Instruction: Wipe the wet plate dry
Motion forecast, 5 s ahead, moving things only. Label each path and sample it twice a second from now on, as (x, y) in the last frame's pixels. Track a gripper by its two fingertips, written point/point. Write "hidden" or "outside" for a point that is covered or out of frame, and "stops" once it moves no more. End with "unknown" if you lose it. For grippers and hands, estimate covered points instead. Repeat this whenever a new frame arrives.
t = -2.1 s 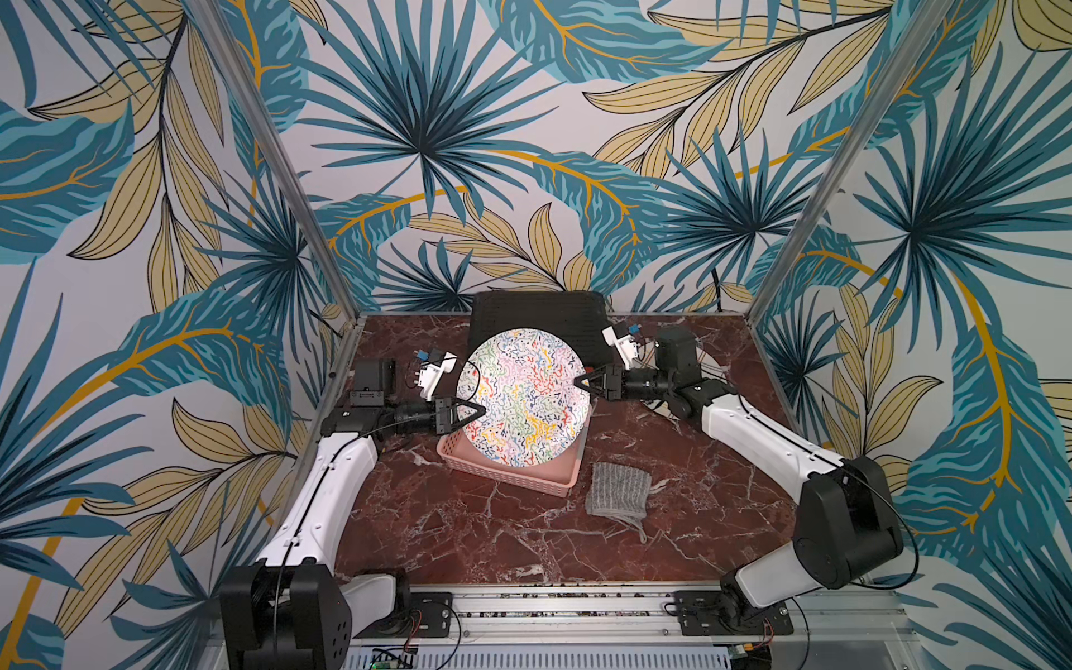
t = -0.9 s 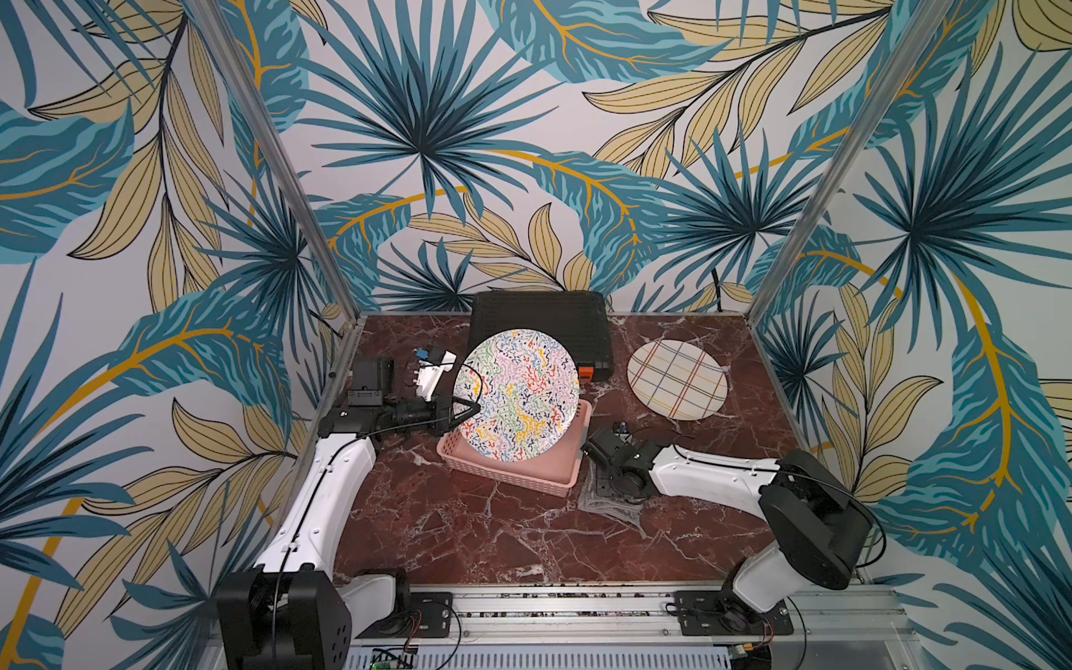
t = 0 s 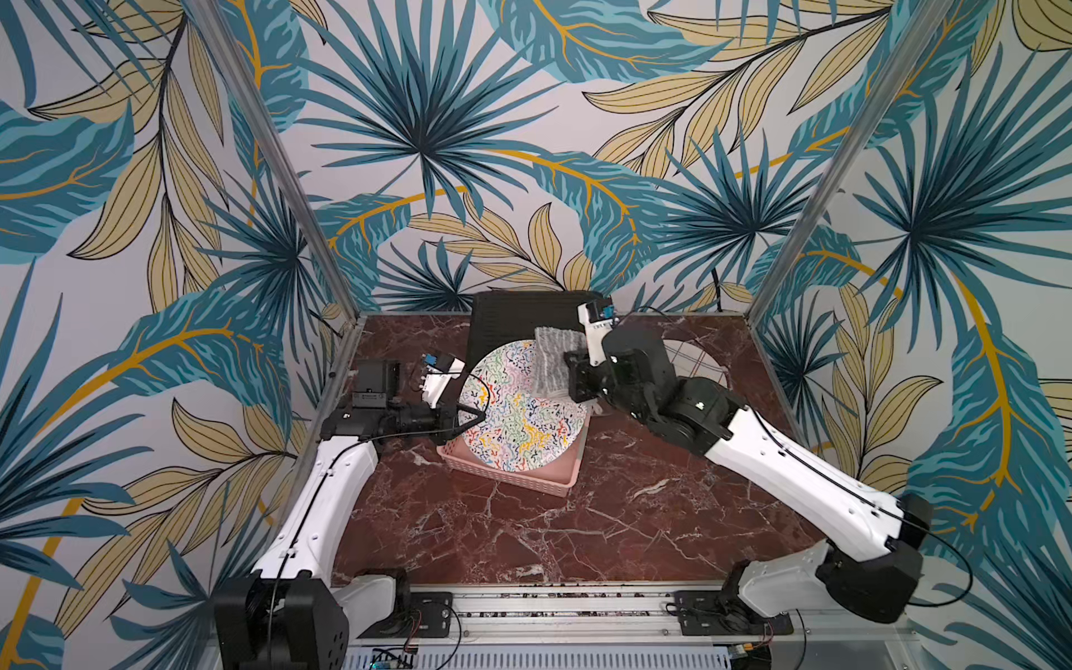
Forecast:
multicolored speckled plate: (523, 405) (524, 410) (527, 406) (528, 401) (527, 398) (528, 395) (528, 392) (527, 382) (525, 375) (527, 379) (532, 399)
gray striped cloth: (558, 363) (539, 355) (504, 372) (506, 378) (530, 384) (509, 400) (539, 394) (529, 401) (495, 418) (549, 400) (587, 356)
robot's left gripper: (483, 415)/(484, 415) (486, 418)/(487, 418) (488, 415)/(489, 415) (489, 411)/(490, 411) (489, 407)/(490, 407) (489, 404)/(490, 405) (489, 401)/(490, 402) (488, 395)/(489, 395) (487, 389)/(488, 389) (489, 391)/(490, 391) (492, 403)/(493, 403)
robot's right gripper: (568, 355)/(571, 355) (556, 349)/(558, 348) (543, 348)/(545, 347) (509, 374)/(512, 373) (579, 372)/(581, 372) (485, 391)/(487, 390) (580, 382)/(582, 381) (544, 399)/(546, 399) (488, 407)/(490, 406) (574, 401)/(576, 400) (630, 363)/(633, 363)

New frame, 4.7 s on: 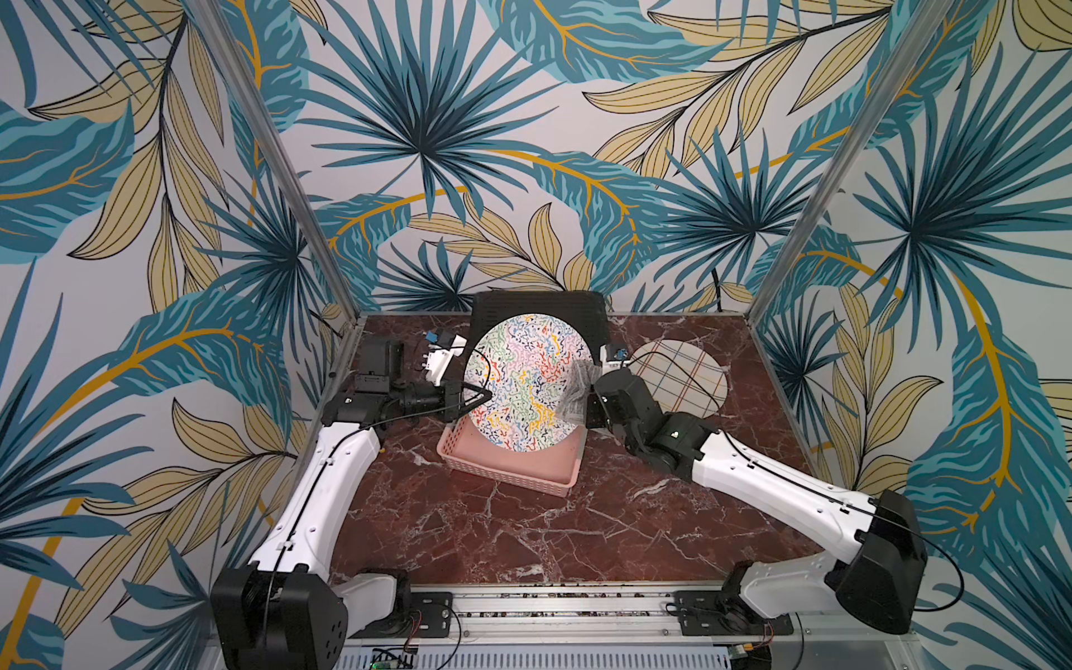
multicolored speckled plate: (528, 382) (534, 407) (543, 427) (550, 436) (551, 438) (552, 433) (548, 422) (544, 397) (543, 374) (541, 360) (538, 352)
gray striped cloth: (576, 390) (592, 339) (530, 349) (499, 376) (520, 386) (558, 379) (586, 380) (603, 393) (607, 402) (603, 411) (583, 423)
robot's left gripper: (490, 394)/(491, 395) (491, 410)/(493, 411) (504, 419)/(505, 421) (508, 424)/(509, 427) (510, 427)/(510, 430) (509, 421)/(510, 423) (502, 410)/(503, 413) (493, 392)/(494, 393) (493, 374)/(494, 375) (496, 368)/(497, 368) (495, 356)/(496, 356)
robot's right gripper: (594, 388)/(596, 388) (623, 324)/(625, 324) (521, 338)/(522, 338) (504, 389)/(505, 388) (514, 402)/(515, 402) (555, 386)/(556, 386) (578, 377)/(579, 377) (584, 384)/(585, 385) (587, 389)/(587, 390) (590, 387)/(591, 388) (581, 403)/(582, 403)

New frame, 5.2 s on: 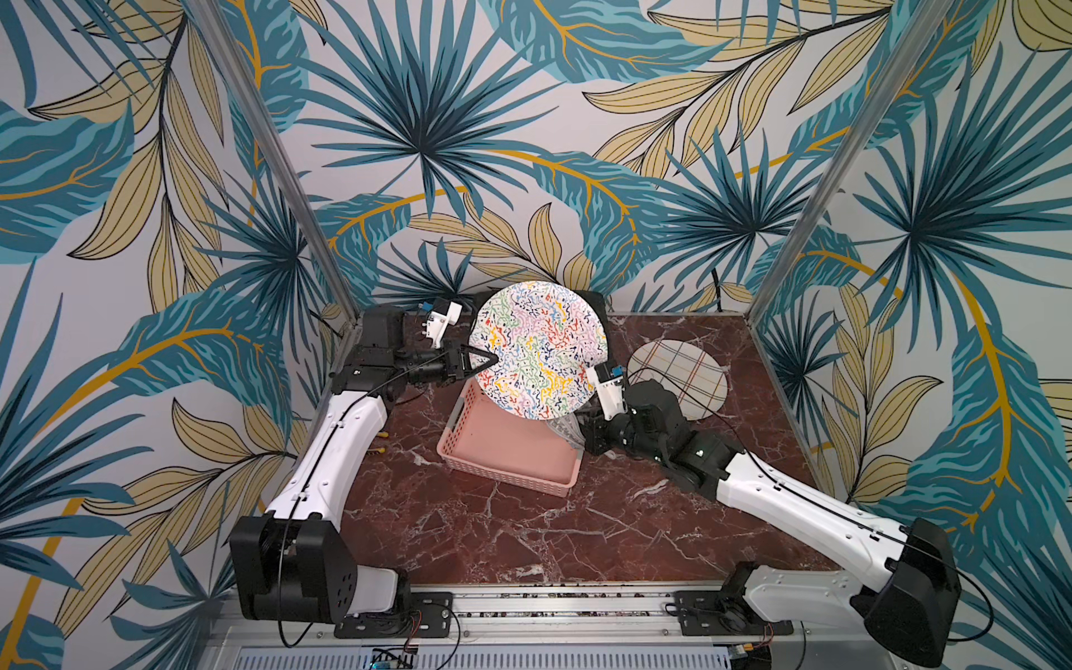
multicolored speckled plate: (538, 350) (541, 352) (541, 351) (538, 351) (533, 354) (529, 358) (529, 357) (539, 369) (551, 384) (587, 375) (643, 351)
gray striped cloth: (571, 429) (538, 438) (502, 431) (475, 409) (496, 405) (601, 443) (622, 504) stops
robot's left gripper: (496, 359)/(497, 358) (498, 361)/(498, 361) (497, 361)/(498, 360) (497, 360)/(498, 360) (493, 366)/(494, 365) (490, 366)/(491, 365) (489, 364)/(490, 364) (495, 370)/(496, 370) (501, 386)/(502, 387) (506, 391)/(507, 392) (471, 363)/(500, 379)
robot's right gripper: (570, 415)/(572, 414) (549, 426)/(551, 425) (515, 422)/(517, 420) (481, 399)/(483, 398) (500, 384)/(502, 383) (626, 439)/(628, 439) (612, 493)/(645, 494) (618, 434)/(649, 438) (601, 411)/(619, 410) (599, 394)/(600, 393) (657, 356)/(658, 358)

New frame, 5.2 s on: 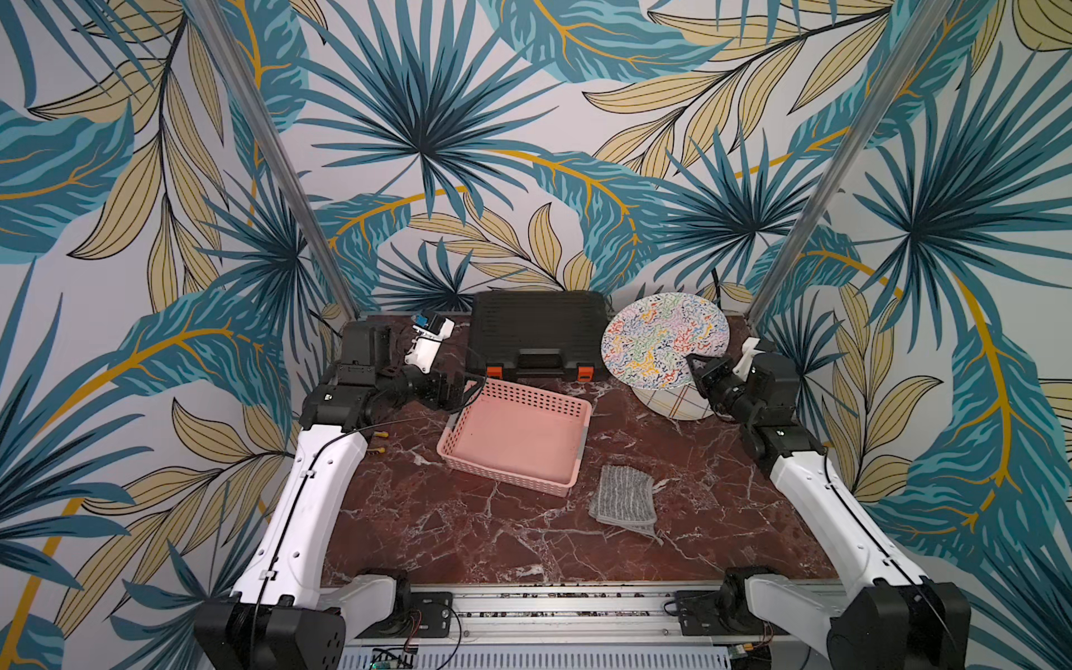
multicolored speckled plate: (665, 342) (678, 358) (680, 365) (677, 366) (677, 372) stops
pink plastic basket: (516, 435) (516, 435) (516, 435) (516, 435) (516, 435) (516, 435) (516, 435) (516, 435) (518, 435) (536, 439) (548, 441)
robot's left gripper: (444, 363)/(481, 381) (423, 403)/(461, 417) (424, 406)/(461, 420) (424, 407)/(461, 421) (424, 409)/(461, 422) (424, 409)/(461, 423) (425, 409)/(462, 422) (420, 409)/(443, 416) (416, 425)/(423, 428) (458, 453)/(468, 461) (441, 403)/(476, 425)
robot's right gripper: (689, 357)/(689, 359) (703, 374)/(703, 376) (697, 375)/(697, 378) (695, 377)/(695, 379) (695, 386)/(697, 392) (693, 391)/(698, 406) (696, 388)/(708, 414) (700, 387)/(719, 415) (686, 389)/(711, 410) (690, 383)/(717, 403) (685, 382)/(722, 398)

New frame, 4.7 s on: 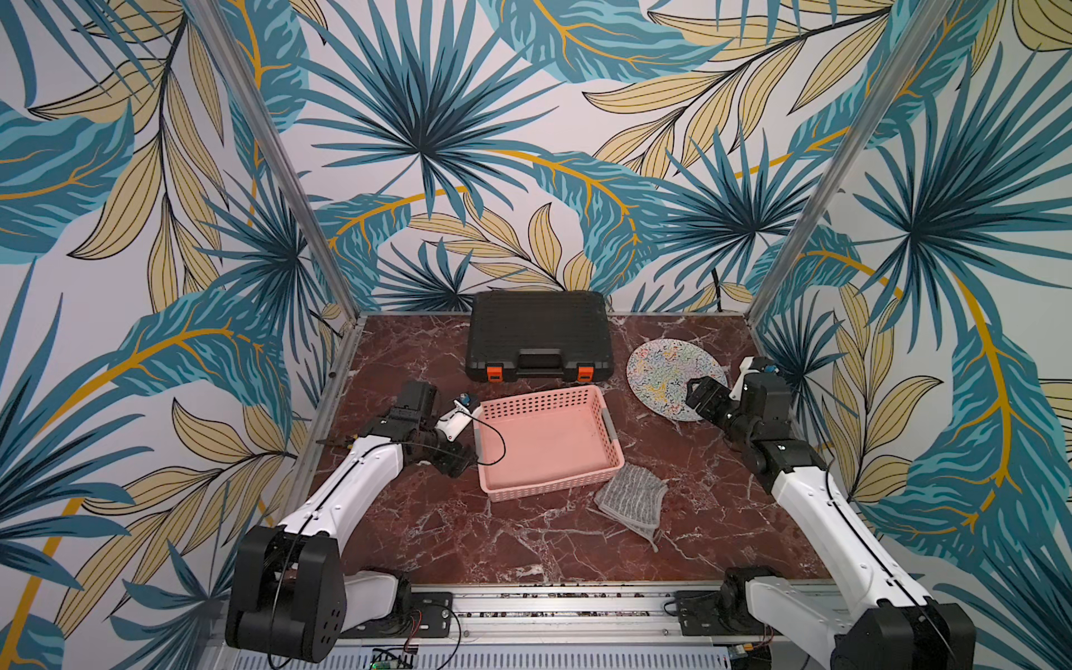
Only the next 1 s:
robot's left gripper: (453, 440)/(475, 459) (438, 397)/(475, 416) (423, 401)/(462, 411)

